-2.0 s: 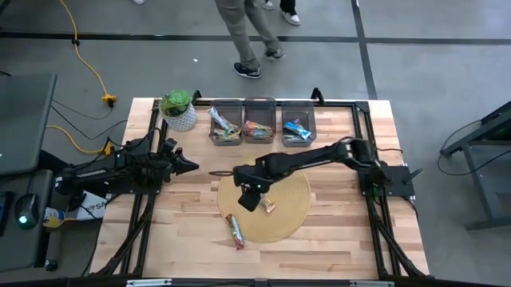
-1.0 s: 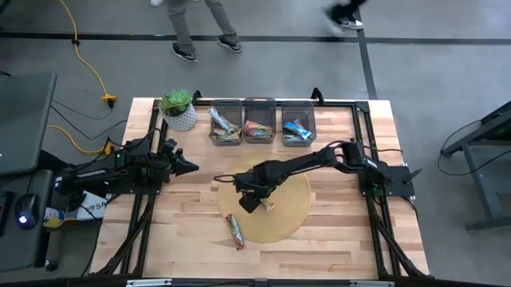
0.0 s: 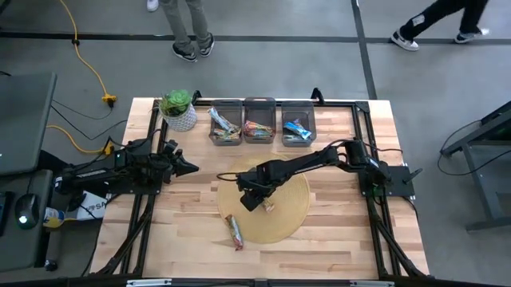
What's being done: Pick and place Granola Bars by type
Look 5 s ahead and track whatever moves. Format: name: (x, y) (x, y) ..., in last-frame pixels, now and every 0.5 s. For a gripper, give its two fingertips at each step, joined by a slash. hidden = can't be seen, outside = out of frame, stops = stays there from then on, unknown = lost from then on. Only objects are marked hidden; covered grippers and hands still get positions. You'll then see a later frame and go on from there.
tan granola bar: (260, 199) (244, 199) (242, 200) stops
robot's right gripper: (259, 200)/(263, 197) (245, 198)/(247, 195) (239, 196)/(241, 193) (231, 198)/(235, 190) (218, 182)/(221, 173) (232, 196)/(235, 188) (234, 196)/(239, 189) (238, 197)/(243, 189) (238, 205)/(243, 198) (238, 207)/(242, 202) (239, 206)/(241, 203)

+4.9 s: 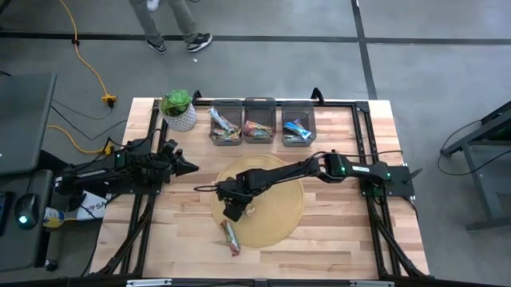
tan granola bar: (240, 203) (238, 204) (233, 202) (223, 197) (210, 166) (206, 131) (210, 94) (217, 111) (222, 117) (224, 119) (224, 122)
robot's right gripper: (239, 206)/(242, 203) (237, 207)/(239, 204) (231, 205)/(233, 203) (221, 204)/(223, 201) (213, 172)/(215, 169) (203, 130)/(206, 127) (207, 93)/(209, 91) (216, 113)/(218, 111) (227, 119)/(229, 117) (225, 121)/(228, 120) (222, 124)/(226, 121)

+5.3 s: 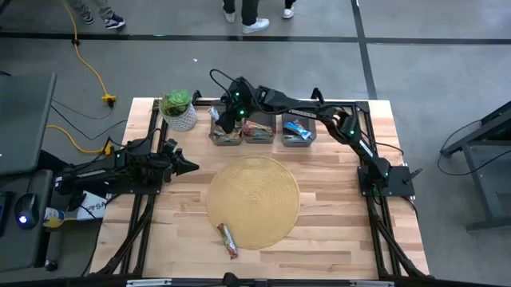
robot's left gripper: (198, 167)/(198, 167) (198, 167)/(198, 168) (198, 167)/(198, 168) (198, 168)/(197, 168) (197, 171)/(197, 171) (191, 177)/(191, 177) (185, 169)/(184, 169) (184, 156)/(184, 157) (207, 194)/(207, 194) (220, 231)/(220, 231) (227, 239)/(227, 239)
robot's right gripper: (215, 124)/(219, 119) (212, 131)/(214, 124) (210, 179)/(212, 168) (210, 222)/(214, 212) (208, 251)/(211, 242) (212, 247)/(213, 242) (247, 211)/(247, 211) (307, 178)/(307, 178) (322, 186)/(322, 186) (309, 192)/(309, 192) (307, 189)/(307, 189)

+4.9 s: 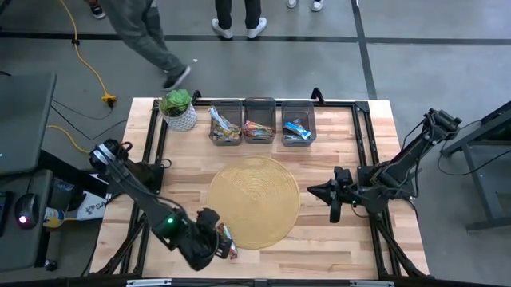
robot's left gripper: (225, 240)/(225, 240) (224, 241)/(224, 241) (234, 242)/(234, 242) (231, 243)/(231, 242) (222, 241)/(233, 238) (223, 236)/(237, 233) (221, 237)/(234, 233) (227, 242)/(240, 238) (230, 241)/(236, 240) stops
robot's right gripper: (307, 190)/(307, 190) (307, 189)/(307, 189) (308, 208)/(308, 208) (310, 215)/(310, 215) (310, 216)/(310, 216) stops

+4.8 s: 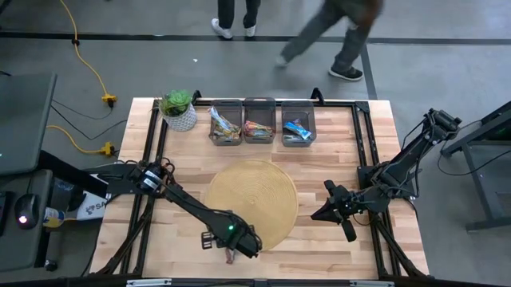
red and blue granola bar: (228, 245) (228, 245) hidden (259, 203) (268, 197) (272, 156) (279, 100) (257, 90) (258, 113) stops
robot's left gripper: (229, 242)/(233, 241) (228, 242)/(233, 241) (244, 224)/(249, 223) (265, 193)/(269, 195) (272, 185)/(275, 189) (274, 145)/(278, 148) (280, 94)/(283, 97) (255, 82)/(258, 81) (253, 109)/(257, 108) (254, 113)/(258, 112) (259, 113)/(264, 113)
robot's right gripper: (311, 219)/(311, 219) (311, 219)/(311, 219) (311, 219)/(311, 219) (311, 219)/(311, 219) (311, 219)/(311, 219) (311, 219)/(311, 219) (309, 217)/(309, 217) (308, 214)/(308, 214) (307, 212)/(307, 212) stops

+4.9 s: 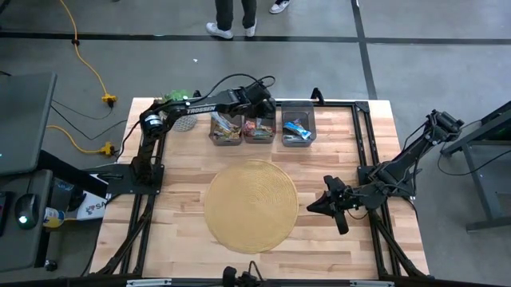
robot's left gripper: (257, 113)/(261, 113) (263, 110)/(273, 112) (258, 96)/(265, 101) (223, 126)/(223, 126) (208, 155)/(208, 155) (213, 153)/(213, 153) (209, 136)/(209, 136) (209, 134)/(209, 134) (211, 141)/(211, 141) stops
robot's right gripper: (307, 210)/(307, 210) (306, 208)/(306, 208) (305, 208)/(305, 208) (318, 193)/(318, 193) (342, 152)/(342, 152) (342, 147)/(342, 147) (339, 142)/(339, 142) (321, 152)/(321, 152) (315, 166)/(315, 166) stops

